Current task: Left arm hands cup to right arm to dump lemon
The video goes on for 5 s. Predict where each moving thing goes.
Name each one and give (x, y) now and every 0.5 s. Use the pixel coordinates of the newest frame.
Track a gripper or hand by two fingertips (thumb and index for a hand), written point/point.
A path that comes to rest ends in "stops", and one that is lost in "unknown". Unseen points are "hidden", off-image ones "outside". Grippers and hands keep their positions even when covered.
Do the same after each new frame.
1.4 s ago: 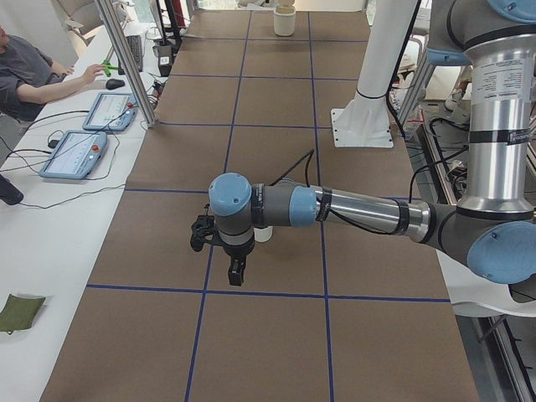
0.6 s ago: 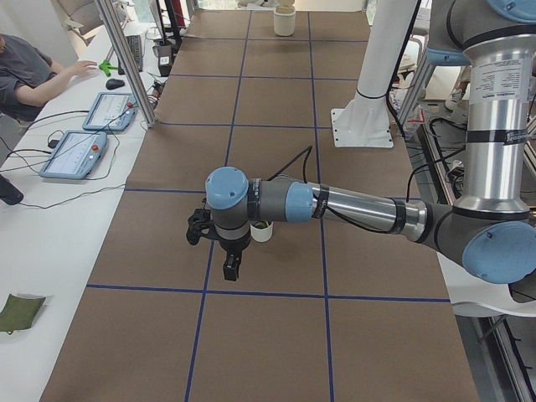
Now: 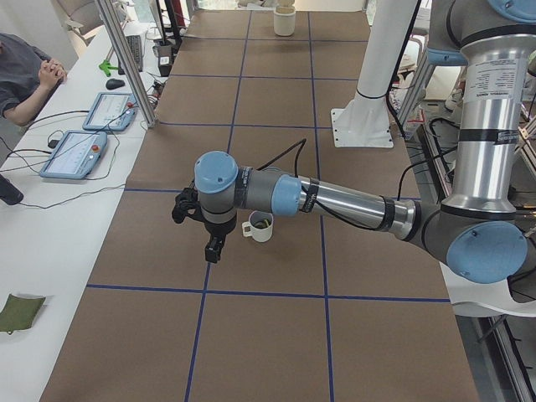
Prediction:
white mug: (260, 227) (260, 227) (260, 227) (260, 227) (260, 227) (262, 227) (264, 226) (265, 208) (249, 169) (233, 130) (229, 106)
human hand on the left: (55, 66)/(64, 72) (56, 68)/(65, 73) (58, 70)/(66, 74) (59, 72)/(67, 75) (59, 71)/(67, 75) (59, 72)/(67, 75) (58, 72)/(67, 75) (49, 68)/(58, 70) (42, 70)/(49, 74) (38, 73)/(44, 79) (38, 73)/(43, 79)
human hand on the right: (54, 61)/(60, 72) (55, 64)/(61, 74) (57, 66)/(62, 76) (58, 69)/(63, 77) (58, 68)/(63, 77) (58, 68)/(63, 77) (58, 69)/(62, 77) (53, 66)/(53, 76) (44, 63)/(41, 72) (38, 62)/(34, 69) (37, 62)/(32, 69)
robot's left gripper: (217, 258)/(228, 230) (215, 258)/(226, 230) (214, 249)/(226, 221) (229, 233)/(237, 209) (247, 238)/(253, 215) (259, 240)/(264, 221) (264, 233)/(264, 231) (266, 220)/(267, 219) (251, 173)/(251, 172) (231, 123)/(231, 122) (231, 87)/(231, 86)
robot's right gripper: (262, 1)/outside (262, 2)/outside (261, 5)/outside (259, 15)/(256, 9) (257, 20)/(254, 14) (257, 21)/(255, 14) (257, 21)/(255, 14) (257, 21)/(254, 15) (245, 27)/(239, 21) (233, 42)/(224, 36) (234, 64)/(222, 57)

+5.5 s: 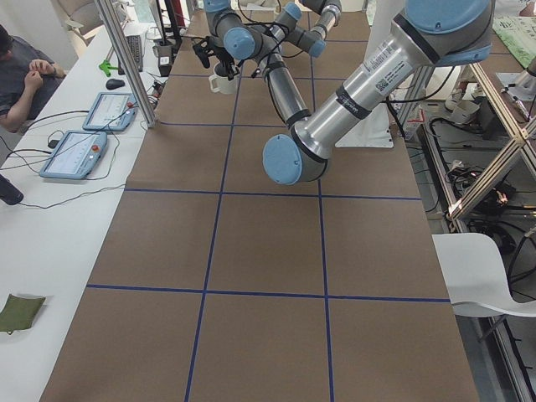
white mug: (225, 80) (231, 79) (237, 78) (241, 76) (245, 74) (249, 72) stops
robot's left gripper: (231, 80)/(231, 79) (236, 78)/(236, 78) (245, 76)/(244, 76) (251, 73)/(250, 73) (255, 72)/(254, 72) (256, 72)/(256, 71) (258, 70)/(258, 70) (259, 70)/(259, 69) (259, 69)/(259, 69) (259, 72)/(253, 63) (249, 81)/(240, 64)
robot's right gripper: (249, 75)/(236, 65) (258, 81)/(245, 70) stops

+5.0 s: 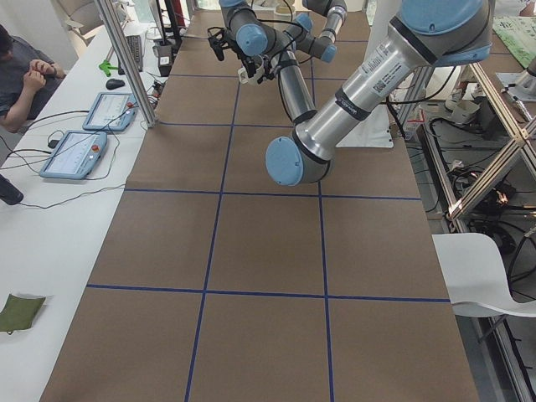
white mug: (251, 71) (253, 56) (255, 40) (258, 25) (267, 17) (275, 8) (282, 2) (284, 2) hidden hidden hidden
robot's left gripper: (250, 78)/(241, 61) (236, 125)/(233, 105) (220, 183)/(229, 163) (219, 200)/(230, 181) (219, 212)/(230, 192) (219, 213)/(231, 192) (219, 211)/(230, 191) stops
robot's right gripper: (257, 82)/(246, 72) (252, 78)/(243, 68) (252, 57)/(246, 48) (264, 37)/(259, 32) (272, 26)/(268, 25) (277, 15)/(275, 17) (278, 2)/(280, 9) outside/(283, 7) outside/(282, 5) outside outside

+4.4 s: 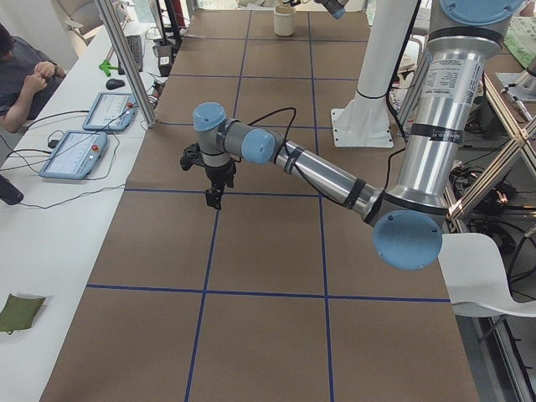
robot's left gripper: (218, 209)/(230, 188) (218, 208)/(230, 188) (218, 207)/(229, 187) (218, 207)/(229, 187) (218, 207)/(229, 187) (218, 207)/(229, 187) (219, 206)/(230, 186) (220, 206)/(231, 186) (220, 206)/(231, 185) (221, 200)/(230, 179) (216, 174)/(221, 153)
robot's right gripper: outside/(283, 1) outside outside outside outside outside outside outside outside outside (236, 12)/(231, 9)

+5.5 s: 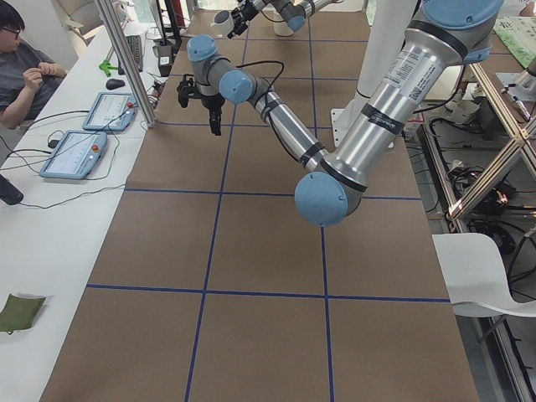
white mug: (222, 24) (227, 49) (231, 69) (232, 75) stops
human hand on the left: (37, 70)/(42, 75) (45, 70)/(52, 75) (50, 70)/(60, 76) (51, 70)/(60, 76) (48, 65)/(57, 71) (44, 60)/(53, 65) (39, 54)/(49, 59) stops
human hand on the right: (43, 64)/(39, 70) (48, 74)/(44, 82) (52, 81)/(48, 91) (52, 82)/(48, 91) (50, 75)/(46, 84) (47, 67)/(43, 75) (44, 59)/(41, 67) stops
robot's left gripper: (218, 136)/(219, 117) (224, 107)/(224, 89) (218, 94)/(218, 77) (222, 91)/(220, 73) (230, 90)/(228, 72) (233, 85)/(232, 74) (233, 83)/(233, 76) (233, 83)/(233, 76) stops
robot's right gripper: (228, 36)/(224, 27) (235, 67)/(231, 54) (233, 86)/(230, 72) (233, 89)/(231, 75) stops

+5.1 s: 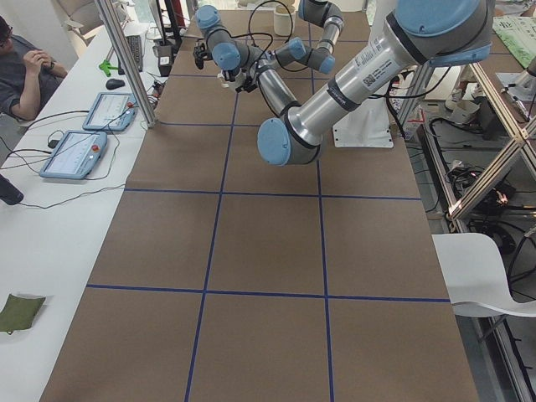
white mug: (233, 77) (233, 78) (233, 78) (228, 78) (216, 76) (205, 78) (198, 100) (211, 140) (229, 187) (239, 213) (240, 219)
robot's left gripper: (233, 81)/(233, 81) (233, 82)/(233, 81) (233, 81)/(233, 80) (230, 80)/(230, 79) (218, 76)/(218, 76) (204, 77)/(204, 77) (194, 97)/(194, 96) (207, 146)/(207, 145) (231, 199)/(231, 198) (237, 216)/(237, 215) (237, 223)/(237, 222)
robot's right gripper: (236, 90)/(234, 75) (237, 90)/(234, 75) (242, 93)/(238, 78) (244, 93)/(241, 77) (245, 90)/(241, 75) (238, 88)/(234, 74) (229, 75)/(227, 62) (227, 52)/(225, 41) (228, 30)/(225, 20) (230, 20)/(228, 11) (233, 14)/(231, 6)

